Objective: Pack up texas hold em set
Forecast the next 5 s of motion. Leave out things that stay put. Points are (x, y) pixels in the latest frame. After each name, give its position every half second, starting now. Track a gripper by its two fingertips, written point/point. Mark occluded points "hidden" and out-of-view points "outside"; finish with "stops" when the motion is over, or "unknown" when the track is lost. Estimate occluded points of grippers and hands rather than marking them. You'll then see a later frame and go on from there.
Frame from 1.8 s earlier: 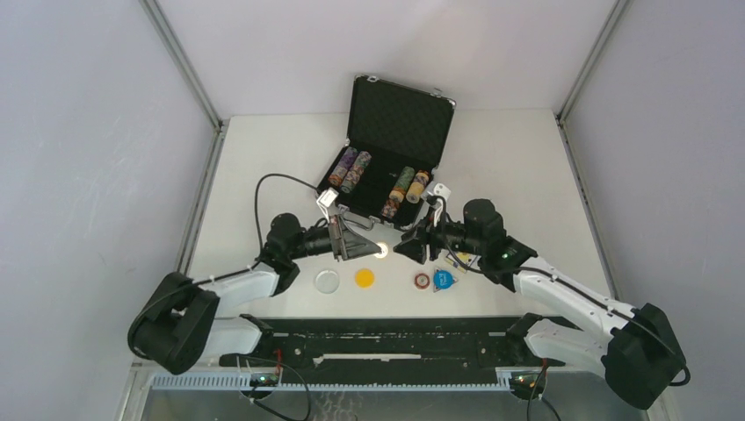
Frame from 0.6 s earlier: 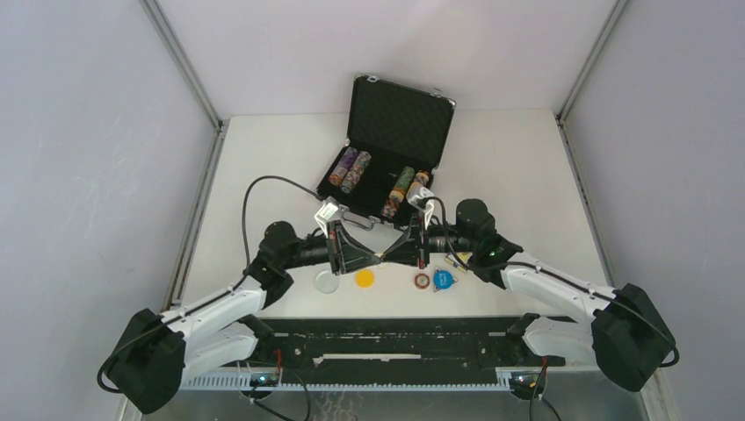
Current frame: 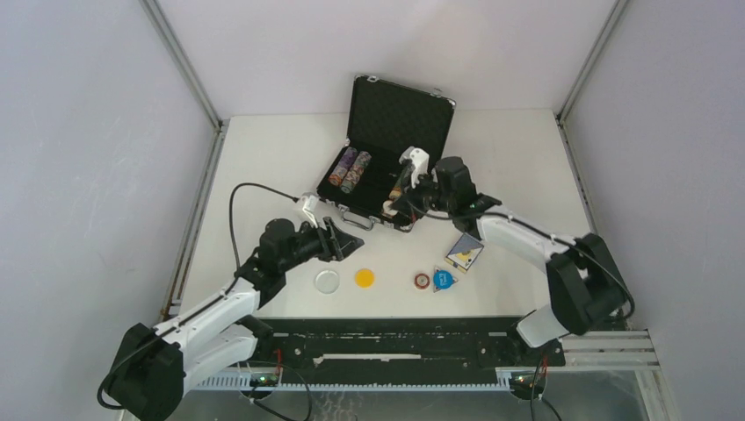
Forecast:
yellow and white poker chip: (389, 208) (410, 197) stops
blue playing card deck: (464, 252) (464, 252) (464, 252) (464, 252) (464, 252) (464, 252) (464, 252) hidden (461, 251) (450, 249) (443, 248)
robot's left gripper: (349, 238)/(362, 240) (350, 238)/(363, 240) (352, 239)/(364, 241) (352, 239)/(365, 241) (354, 239)/(366, 241) (355, 239)/(367, 241) (342, 238)/(357, 237) (304, 240)/(329, 231) (303, 249)/(329, 239) stops
robot's right gripper: (393, 204)/(393, 204) (408, 190)/(408, 190) (415, 192)/(415, 192) (413, 195)/(413, 195) (407, 202)/(413, 195) (414, 189)/(421, 182) (420, 184)/(434, 176) (454, 229)/(481, 233) (457, 237)/(483, 250) (446, 246)/(472, 256) (435, 246)/(462, 254)

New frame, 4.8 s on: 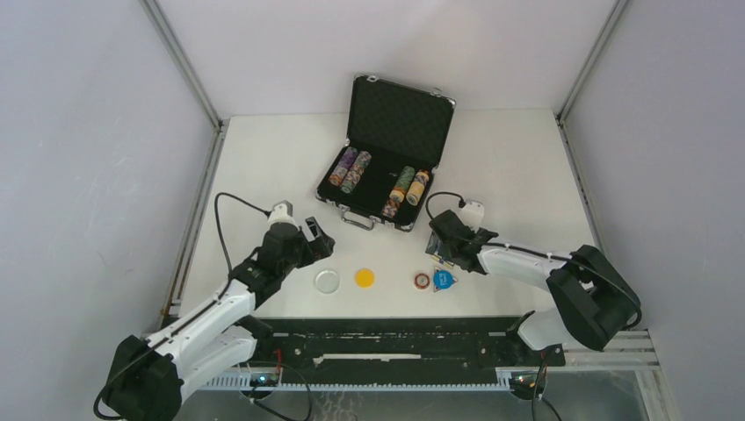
red poker chip: (421, 280) (421, 280) (421, 280) hidden hidden hidden hidden hidden hidden hidden (388, 261)
robot's left gripper: (305, 249)/(331, 240) (308, 250)/(334, 241) (304, 249)/(329, 237) (304, 249)/(330, 236) (306, 250)/(332, 237) (315, 241)/(338, 230) (352, 244)/(368, 240) (381, 261)/(391, 258) (389, 268)/(394, 267) stops
robot's right gripper: (435, 246)/(462, 254) (436, 238)/(464, 245) (406, 256)/(432, 253) (400, 275)/(428, 270) (407, 281)/(429, 277) (404, 273)/(417, 270) (398, 270)/(410, 263) (386, 276)/(396, 265) (384, 277)/(394, 266) (384, 276)/(394, 264) (384, 269)/(397, 249)

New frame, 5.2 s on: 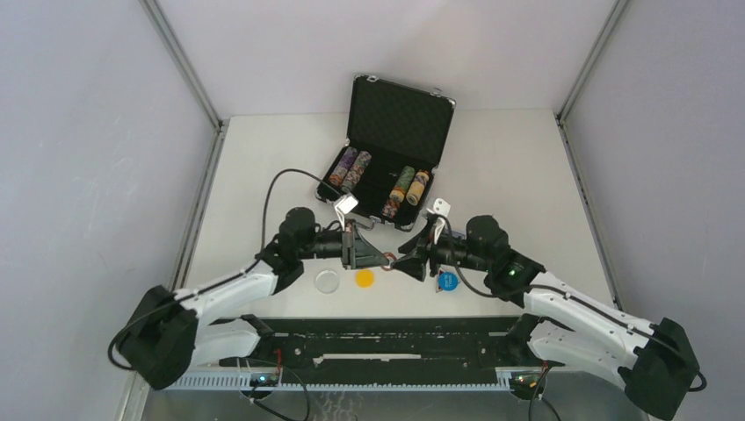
red poker chip: (388, 261) (388, 273) (388, 278) (388, 283) (383, 274) (365, 240) (346, 207) (332, 180) stops
robot's left gripper: (389, 260)/(389, 260) (388, 273)/(388, 273) (388, 278)/(388, 278) (389, 284)/(389, 284) (386, 267)/(389, 289) (316, 224)/(337, 224) (296, 229)/(316, 220) stops
robot's right gripper: (390, 264)/(397, 250) (392, 284)/(392, 272) (397, 283)/(396, 268) (389, 287)/(388, 274) (386, 275)/(386, 275) (356, 210)/(356, 210) (335, 183)/(335, 183) (331, 170)/(331, 170) stops

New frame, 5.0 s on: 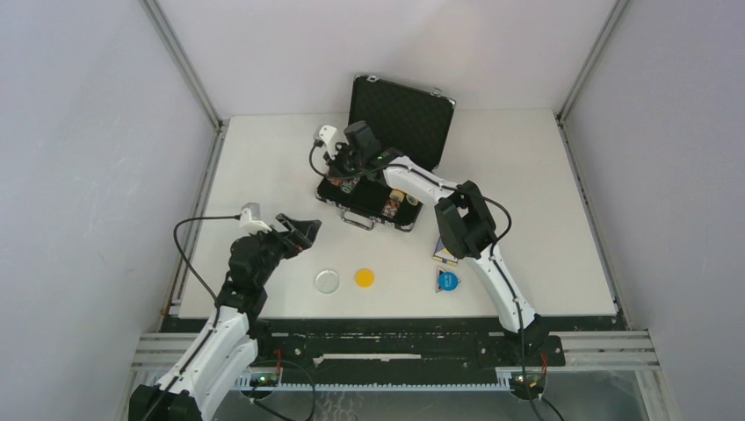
robot's left gripper: (298, 230)/(317, 220) (299, 230)/(318, 220) (301, 230)/(320, 221) (303, 230)/(322, 221) (303, 230)/(322, 221) (303, 230)/(322, 221) (303, 229)/(322, 220) (303, 229)/(321, 220) (297, 208)/(310, 198) (299, 197)/(319, 183) (305, 155)/(307, 154)
robot's right gripper: (330, 173)/(330, 173) (329, 178)/(329, 178) (335, 172)/(335, 172) (328, 175)/(328, 175) (327, 173)/(327, 173) (330, 179)/(332, 176) (329, 184)/(336, 171) (346, 179)/(353, 171) (393, 177)/(393, 177) (395, 215)/(403, 213) (401, 205)/(411, 204)

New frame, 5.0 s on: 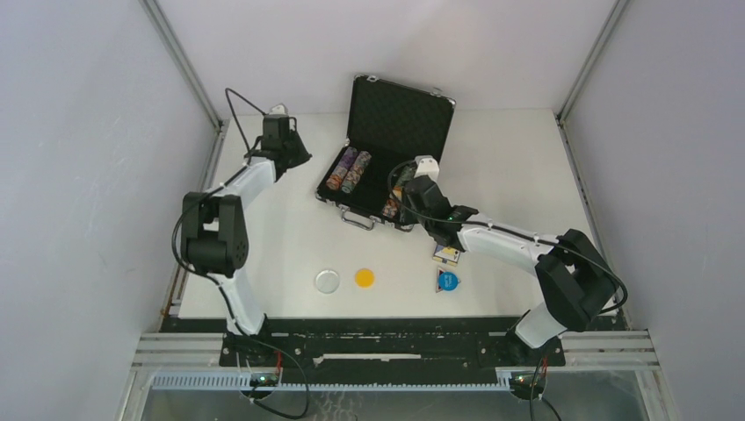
red poker chip: (333, 184) (333, 184) (336, 187) (345, 195) (350, 200) hidden hidden (350, 200) hidden hidden hidden
blue playing card deck: (448, 245) (448, 245) (448, 245) (448, 245) (448, 245) hidden hidden hidden hidden (412, 272) (414, 269)
robot's left gripper: (306, 156)/(307, 155) (314, 174)/(314, 174) (319, 189)/(319, 189) (332, 206)/(332, 206) (349, 225)/(355, 224) (343, 230)/(368, 231) (341, 226)/(368, 227) (342, 223)/(369, 224) (384, 235)/(401, 238) (403, 248)/(413, 251) (406, 257)/(415, 260)
robot's right gripper: (402, 206)/(411, 205) (407, 215)/(417, 215) (413, 216)/(426, 216) (427, 215)/(438, 216) (427, 216)/(458, 220) (432, 240)/(460, 245) (438, 247)/(468, 255) (442, 251)/(463, 255) (433, 259)/(453, 253) (413, 283)/(428, 268) (412, 280)/(427, 264)

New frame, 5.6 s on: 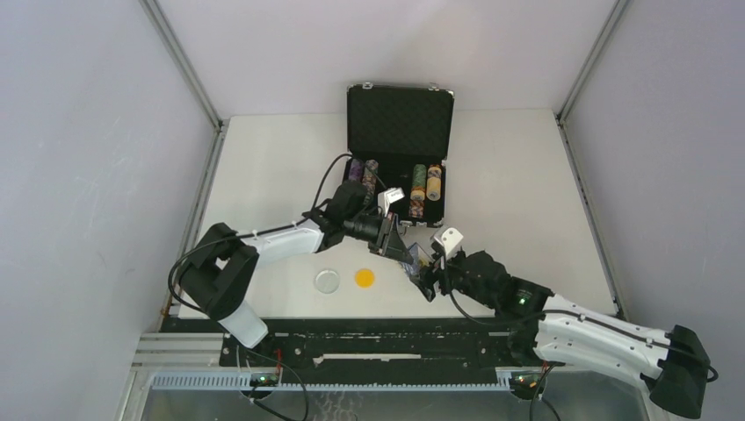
blue playing card deck: (417, 262) (421, 243) (425, 225) (426, 226) (426, 226) (418, 207) (410, 188) (398, 193) (393, 198) stops
robot's left gripper: (411, 260)/(412, 260) (407, 241)/(408, 242) (414, 221)/(414, 221) (414, 221)/(414, 222) (415, 222)/(414, 223) (386, 212)/(388, 210) (352, 201)/(362, 196) (336, 202)/(354, 199) stops
robot's right gripper: (411, 276)/(431, 256) (435, 238)/(448, 231) (431, 244)/(435, 239) (433, 242)/(435, 240) (434, 239)/(434, 239) (439, 230)/(439, 230) (422, 193)/(422, 193) (404, 192)/(404, 192) (403, 200)/(403, 200) (396, 202)/(405, 204) (399, 196)/(410, 198)

